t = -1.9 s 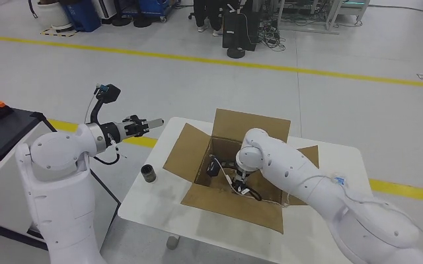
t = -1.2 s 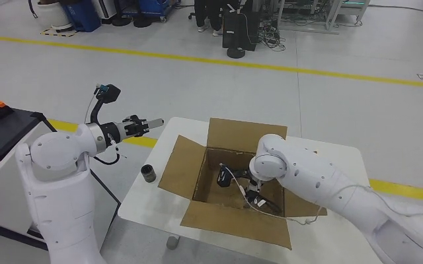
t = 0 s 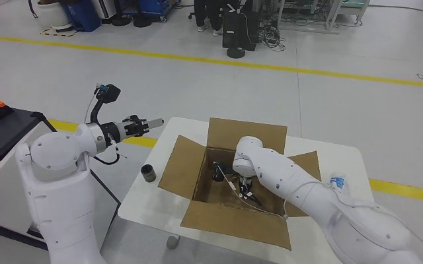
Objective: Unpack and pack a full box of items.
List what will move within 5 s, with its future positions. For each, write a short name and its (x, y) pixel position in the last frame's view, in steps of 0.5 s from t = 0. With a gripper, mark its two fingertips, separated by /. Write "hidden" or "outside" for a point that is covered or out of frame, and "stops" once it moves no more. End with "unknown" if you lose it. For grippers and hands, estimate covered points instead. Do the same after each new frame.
right gripper: (241, 201)/(243, 187) (241, 201)/(243, 187) (241, 203)/(243, 190) (239, 195)/(240, 182) (238, 199)/(238, 184) (234, 201)/(234, 185) (230, 200)/(230, 185) (229, 201)/(229, 186) (228, 201)/(228, 187) (227, 202)/(227, 187) (227, 205)/(226, 191)

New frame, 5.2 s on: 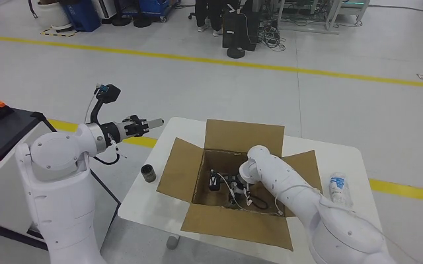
right gripper: (227, 207)/(226, 192) (229, 191)/(225, 174) (226, 198)/(220, 181) (224, 191)/(219, 174) (224, 191)/(219, 174) (225, 191)/(218, 173) (227, 190)/(218, 172) (237, 185)/(228, 169) (243, 181)/(233, 166) (240, 178)/(233, 166) (236, 174)/(232, 168)

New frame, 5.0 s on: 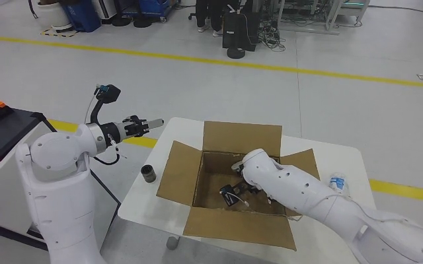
open cardboard box: (239, 183) (239, 183) (239, 183) (239, 183) (239, 183) (239, 183) (239, 183) (239, 183) (236, 182) (233, 180) (231, 179)
right gripper: (236, 174)/(232, 168) (229, 172)/(227, 166) (231, 172)/(228, 167) (232, 172)/(229, 168) (232, 172)/(229, 168) (232, 172)/(229, 168) (227, 175)/(225, 170) (227, 175)/(224, 170) (230, 178)/(227, 173) (232, 181)/(230, 176) (234, 182)/(231, 178)

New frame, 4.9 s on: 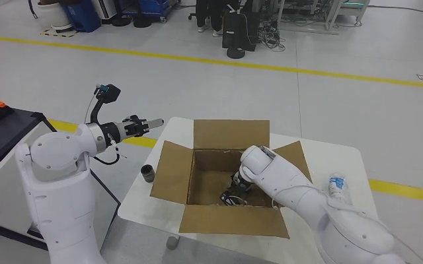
open cardboard box: (231, 179) (230, 179) (229, 184) (229, 190) stops
small yellowish bottle: hidden hidden (220, 180) (224, 177) (227, 175) (227, 175) (234, 168) (251, 151) (265, 137) (272, 135) (305, 131)
right gripper: (235, 183)/(232, 178) (229, 181)/(226, 177) (221, 183)/(219, 179) (224, 179)/(220, 176) (227, 178)/(223, 174) (227, 178)/(223, 174) (233, 170)/(230, 166) (250, 153)/(248, 148) (264, 139)/(262, 133) (271, 137)/(269, 131) (302, 132)/(303, 126)

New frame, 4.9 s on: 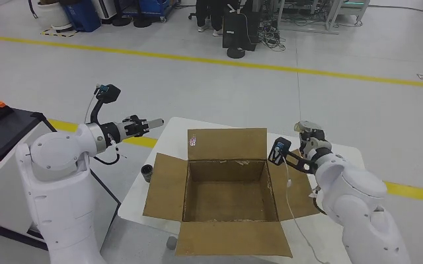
small yellowish bottle: (301, 129) (321, 138) (321, 138) (321, 138) (326, 140) (350, 152) hidden hidden hidden hidden (355, 211)
right gripper: (298, 131)/(298, 124) (318, 139)/(322, 133) (318, 139)/(322, 133) (318, 139)/(322, 133) (323, 142)/(327, 135) (347, 153)/(352, 146) (351, 162)/(356, 154) (351, 170)/(356, 162) (358, 181)/(362, 174) (346, 200)/(350, 193) (353, 214)/(356, 208)

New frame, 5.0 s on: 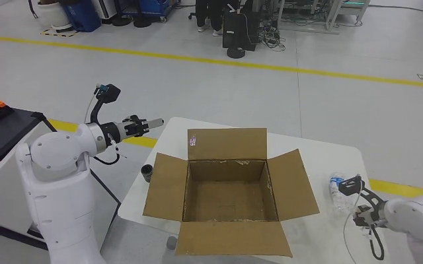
small yellowish bottle: (355, 211) (347, 218) (340, 224) (335, 226) (331, 229) (329, 232) stops
right gripper: (353, 214)/(356, 208) (346, 221)/(348, 214) (339, 227)/(341, 220) (334, 229)/(336, 223) (329, 232)/(332, 225) (329, 236)/(332, 223) (334, 237)/(339, 221) (344, 237)/(350, 222) (353, 236)/(359, 222) (355, 236)/(362, 222) (358, 236)/(365, 223)

